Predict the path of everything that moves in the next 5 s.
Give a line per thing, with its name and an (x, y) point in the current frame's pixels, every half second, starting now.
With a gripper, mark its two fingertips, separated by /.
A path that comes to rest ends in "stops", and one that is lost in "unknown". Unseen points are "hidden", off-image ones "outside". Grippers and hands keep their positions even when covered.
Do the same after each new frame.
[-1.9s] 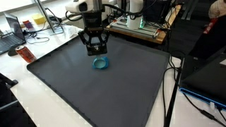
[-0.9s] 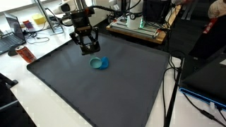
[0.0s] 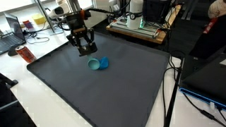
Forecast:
teal measuring scoop: (93, 62) (94, 62) (96, 58) (97, 57) (95, 59) (93, 62) (91, 63) (88, 62) (86, 60) (93, 55) (99, 49)
gripper: (84, 52)/(91, 50) (85, 52)/(92, 50) (86, 49)/(93, 46) (86, 48)/(92, 45) (83, 52)/(88, 48) (81, 56)/(85, 52) (79, 58)/(83, 54) (75, 56)/(79, 52) (74, 52)/(79, 49) (83, 45)/(89, 42) (90, 39)/(96, 36)

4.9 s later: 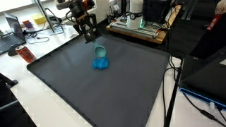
teal measuring scoop: (99, 50) (100, 44) (106, 39) (107, 38) (105, 33) (102, 33) (102, 43) (102, 50) (104, 54) (103, 56) (103, 58)
gripper: (89, 40)/(96, 37) (92, 33)/(99, 30) (99, 27)/(106, 25) (100, 26)/(107, 24) (98, 19)/(105, 17) (96, 19)/(104, 17) (97, 30)/(105, 29) (97, 38)/(105, 37) (100, 43)/(107, 42) (99, 43)/(106, 44) (98, 46)/(105, 46)

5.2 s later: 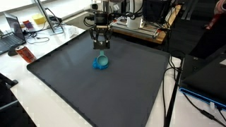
teal measuring scoop: (102, 59) (102, 58) (101, 58) (102, 57) (102, 56) (102, 54) (102, 53) (102, 52) (102, 51) stops
blue dough lump: (101, 63) (101, 63) (101, 63) (101, 62) (101, 61) (101, 60) (102, 59) (102, 59) stops
gripper: (98, 47)/(105, 47) (97, 47)/(104, 47) (97, 46)/(104, 46) (97, 46)/(104, 46) (97, 45)/(103, 44) (97, 43)/(103, 42) (97, 42)/(103, 42) (97, 42)/(103, 41) stops

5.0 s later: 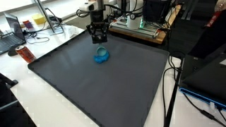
teal measuring scoop: (101, 50) (101, 49) (103, 46) (104, 45) (101, 44) (99, 42) (98, 41) (97, 35) (97, 38) (94, 40) (94, 44)
blue dough lump: (102, 57) (102, 55) (104, 52) stops
gripper: (96, 40)/(103, 40) (96, 39)/(103, 38) (98, 37)/(104, 36) (98, 36)/(104, 36) (95, 33)/(102, 33) (93, 31)/(100, 31) (93, 30)/(99, 30) (90, 24)/(95, 23) (88, 29)/(91, 27) (84, 32)/(87, 30) (84, 37)/(86, 35)

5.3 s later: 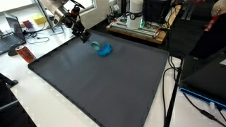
teal measuring scoop: (94, 45) (92, 45) (88, 49) (88, 49) (91, 44) (95, 42) (100, 42) (99, 44) (98, 47) stops
gripper: (85, 39)/(87, 36) (83, 39)/(85, 36) (80, 42)/(82, 39) (79, 42)/(81, 40) (82, 35)/(86, 34) (86, 32)/(90, 33) (91, 33)/(97, 34) (89, 35)/(95, 37) (91, 38)/(98, 40) (92, 38)/(98, 41) (93, 38)/(100, 42)

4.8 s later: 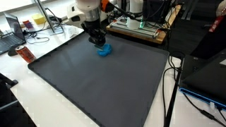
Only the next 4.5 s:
teal measuring scoop: (99, 47) (100, 47) (102, 47) (103, 48) (104, 50) (106, 53) (108, 55) (110, 55) (110, 55) (113, 52)
gripper: (93, 38)/(99, 41) (96, 38)/(102, 42) (100, 38)/(106, 43) (103, 39)/(109, 44) (105, 43)/(111, 47) (107, 45)/(113, 48) (109, 45)/(116, 47) (110, 45)/(116, 46) (108, 45)/(115, 45) (108, 39)/(115, 39)

